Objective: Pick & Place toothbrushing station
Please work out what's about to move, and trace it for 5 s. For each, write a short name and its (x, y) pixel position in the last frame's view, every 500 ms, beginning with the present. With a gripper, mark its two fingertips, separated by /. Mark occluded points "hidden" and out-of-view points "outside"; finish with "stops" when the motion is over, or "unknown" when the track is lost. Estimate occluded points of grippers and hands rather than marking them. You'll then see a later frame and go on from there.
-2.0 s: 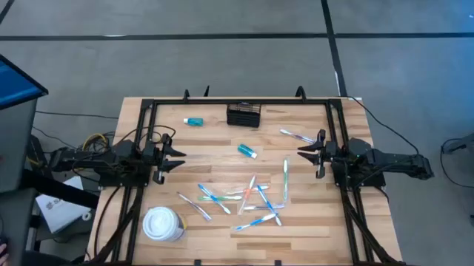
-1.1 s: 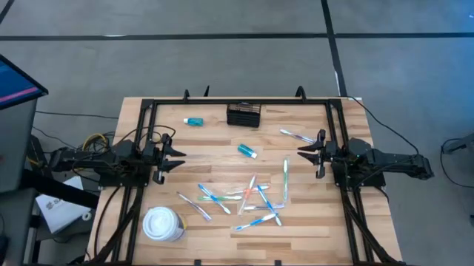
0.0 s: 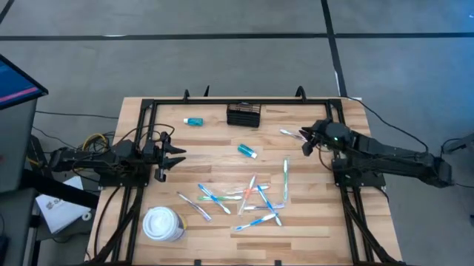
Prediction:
robot's right gripper: (299, 131)/(301, 129) (295, 129)/(297, 127) (289, 130)/(290, 128) (286, 133)/(288, 131) (288, 135)/(290, 132) (287, 137)/(292, 130) (291, 138)/(294, 131) (291, 138)/(295, 132) (292, 138)/(295, 132) (294, 135)/(297, 130) (290, 135)/(293, 129)

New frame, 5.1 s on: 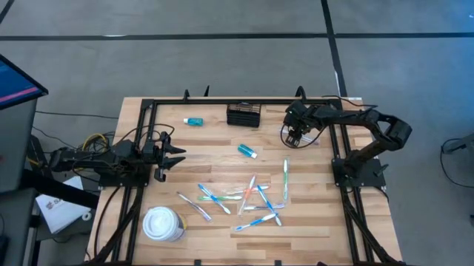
purple toothbrush in clear wrapper: (299, 137) (299, 137) (299, 137) (299, 137) (299, 136) (300, 136) (298, 134) (295, 132) (289, 121) (276, 106) (263, 101)
robot's right gripper: (291, 135)/(293, 130) (289, 133)/(292, 129) (290, 136)/(292, 131) (289, 135)/(291, 131) (290, 136)/(293, 131) (290, 135)/(292, 131) (291, 133)/(291, 132) (288, 132)/(289, 132) (280, 117)/(280, 117) (269, 103)/(269, 103) (259, 96)/(259, 96)

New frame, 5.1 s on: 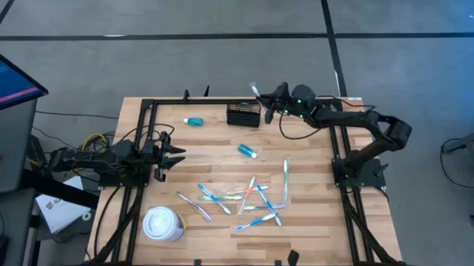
purple toothbrush in clear wrapper: (261, 100) (257, 97) (254, 95) (252, 96) (253, 98) (257, 100) (259, 102) (257, 102) (257, 104) (255, 107) (253, 110)
robot's right gripper: (256, 96)/(256, 96) (253, 89)/(253, 89) (252, 89)/(252, 89) (250, 93)/(250, 92) (250, 94)/(250, 94) (260, 96)/(260, 95) (257, 97)/(257, 97) (256, 98)/(256, 97) (255, 99)/(256, 98) (254, 103)/(254, 101) (253, 110)/(254, 108)

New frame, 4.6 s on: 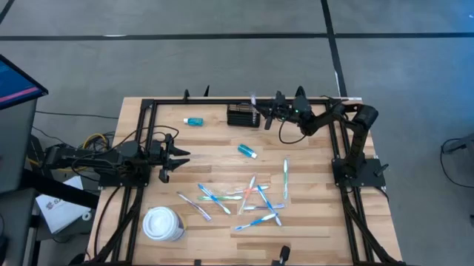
robot's right gripper: (253, 105)/(254, 103) (253, 110)/(254, 108) (253, 110)/(254, 108) (254, 109)/(257, 103) (258, 111)/(261, 104) (267, 118)/(270, 113) (279, 131)/(282, 127) (284, 143)/(286, 138) (288, 157)/(290, 153) (291, 170)/(292, 166) (293, 177)/(294, 173)

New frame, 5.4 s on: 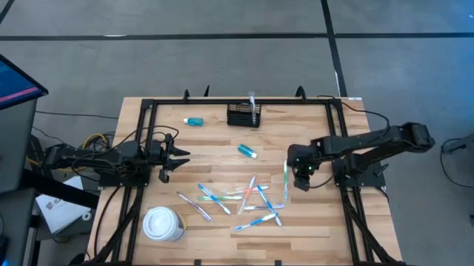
green toothbrush in clear wrapper: (286, 180) (286, 180) (286, 180) (285, 180) (281, 180) (281, 180) (281, 180) (281, 180) (280, 180) (277, 181) (274, 181)
robot's right gripper: (295, 183)/(296, 179) (296, 192)/(297, 187) (290, 197)/(292, 192) (280, 198)/(281, 193) (274, 191)/(273, 185) (273, 192)/(270, 186) (276, 189)/(273, 184) (277, 190)/(273, 185) (274, 188)/(272, 184) stops

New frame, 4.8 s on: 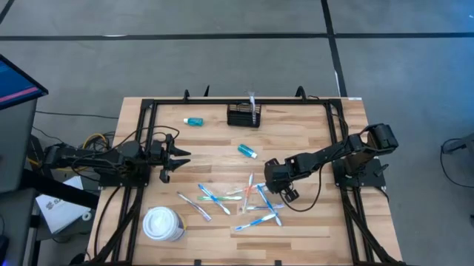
green toothbrush in clear wrapper: (275, 182) (273, 181) (270, 177) (262, 160) (258, 136) (258, 120) (261, 106) (262, 99) (260, 96) (259, 97) (257, 101)
robot's right gripper: (273, 186)/(273, 186) (270, 185)/(270, 185) (263, 176)/(263, 176) (248, 159)/(248, 159) (244, 129)/(244, 129) (249, 112)/(249, 112) (257, 98)/(257, 98) (266, 88)/(266, 88) (263, 87)/(263, 87) (260, 90)/(260, 90) (259, 93)/(259, 93)

